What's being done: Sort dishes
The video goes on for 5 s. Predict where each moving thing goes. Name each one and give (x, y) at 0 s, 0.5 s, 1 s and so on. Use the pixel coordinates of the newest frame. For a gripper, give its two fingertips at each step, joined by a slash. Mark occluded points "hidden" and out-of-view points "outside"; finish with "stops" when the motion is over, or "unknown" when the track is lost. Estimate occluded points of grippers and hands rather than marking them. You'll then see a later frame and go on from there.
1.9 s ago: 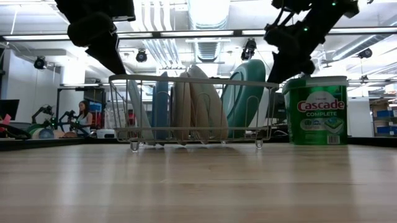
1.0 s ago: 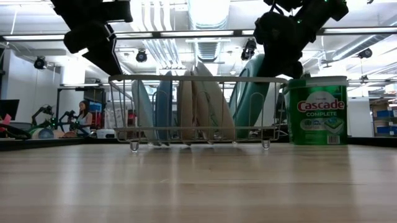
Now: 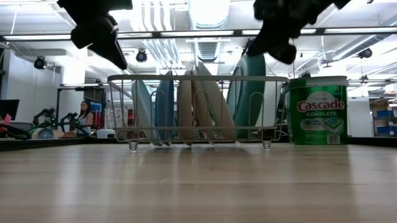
large green plate: (246, 95) (235, 93) (225, 94) (224, 94) (236, 95) (247, 96) (256, 97) stops
white plate: (216, 102) (216, 102) (216, 102) (216, 102) (225, 102) (234, 102) (240, 103) stops
robot's left gripper: (127, 66)/(126, 68) (130, 54)/(131, 59) (129, 56)/(130, 60) (127, 58)/(128, 63) (127, 59)/(128, 63) (127, 59)/(128, 63) (126, 60)/(127, 64) (126, 60)/(127, 64) (131, 60)/(132, 64) outside (175, 26)/(176, 28)
robot's right gripper: (247, 56)/(247, 56) (232, 17)/(232, 17) (198, 45)/(198, 45) (191, 59)/(191, 59) (204, 66)/(204, 66) (228, 67)/(228, 67) (238, 71)/(238, 71) (238, 60)/(238, 60) (242, 36)/(242, 36) (235, 18)/(235, 18) (251, 38)/(251, 38)

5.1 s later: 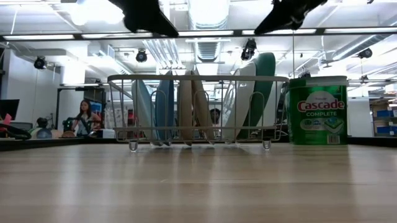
pale beige plate: (202, 105) (202, 105) (207, 104) (213, 104) (211, 104) (213, 104) (214, 104) (214, 105) (214, 105) (213, 105) (204, 105)
robot's left gripper: (175, 31)/(177, 34) (188, 51)/(191, 54) (194, 64)/(197, 67) (203, 67)/(206, 71) (203, 64)/(206, 68) (211, 61)/(214, 64) (213, 62)/(216, 65) (205, 62)/(207, 66) (227, 3)/(228, 3) outside (123, 25)/(121, 26)
robot's right gripper: (254, 34)/(254, 34) (261, 39)/(261, 39) (260, 40)/(260, 40) (262, 43)/(262, 43) (263, 44)/(263, 44) (263, 44)/(263, 44) (263, 44)/(263, 44) (263, 44)/(263, 44) (228, 12)/(228, 12) (247, 9)/(247, 9) (267, 27)/(267, 27)

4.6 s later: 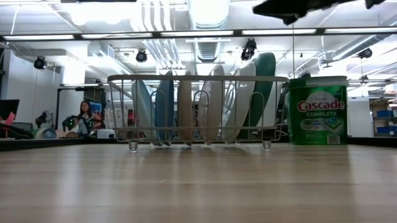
pale beige plate: (212, 105) (202, 105) (202, 105) (202, 105) (203, 105) (208, 104) (212, 104) (214, 105) stops
robot's left gripper: outside (122, 30)/(120, 30) (141, 16)/(143, 15) (190, 50)/(193, 52) (185, 55)/(188, 58) (194, 64)/(197, 67) (204, 67)/(206, 71) (210, 66)/(213, 69) (199, 55)/(201, 58) (184, 13)/(183, 12) (143, 16)/(141, 15)
robot's right gripper: (252, 9)/(252, 9) (268, 28)/(268, 28) (267, 31)/(267, 31) (269, 38)/(269, 38) (270, 41)/(270, 41) (270, 41)/(270, 41) (270, 43)/(270, 43) (270, 43)/(270, 43) (270, 43)/(270, 43) (269, 38)/(269, 38) (275, 22)/(275, 22)

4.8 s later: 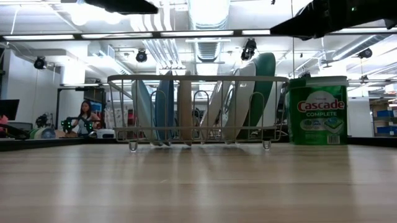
robot's left gripper: (158, 10)/(156, 9) (128, 27)/(127, 26) (121, 37)/(120, 37) (119, 47)/(119, 48) (114, 57)/(114, 57) (106, 56)/(107, 57) (104, 57)/(106, 58) (104, 57)/(106, 58) (105, 57)/(106, 59) (105, 58)/(107, 59) (109, 46)/(106, 46)
robot's right gripper: (270, 31)/(270, 31) (284, 21)/(284, 21) (284, 31)/(284, 31) (282, 38)/(282, 38) (282, 39)/(282, 39) (282, 38)/(282, 38) (269, 28)/(269, 28) (247, 21)/(247, 21) (234, 44)/(234, 44) (233, 52)/(233, 52) (245, 41)/(245, 41)

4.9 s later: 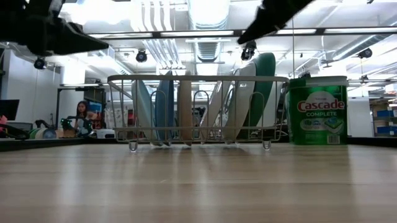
robot's left gripper: (109, 45)/(107, 46) (109, 44)/(107, 44) (110, 42)/(108, 41) (111, 49)/(112, 49) (79, 60)/(86, 61) (68, 86)/(75, 88) (65, 89)/(73, 90) (66, 93)/(73, 94) (66, 97)/(74, 98) (67, 102)/(74, 103) (68, 102)/(75, 104)
robot's right gripper: (237, 42)/(237, 42) (279, 33)/(279, 33) (307, 33)/(307, 33) (320, 45)/(320, 45) (319, 51)/(319, 51) (318, 58)/(318, 58) stops

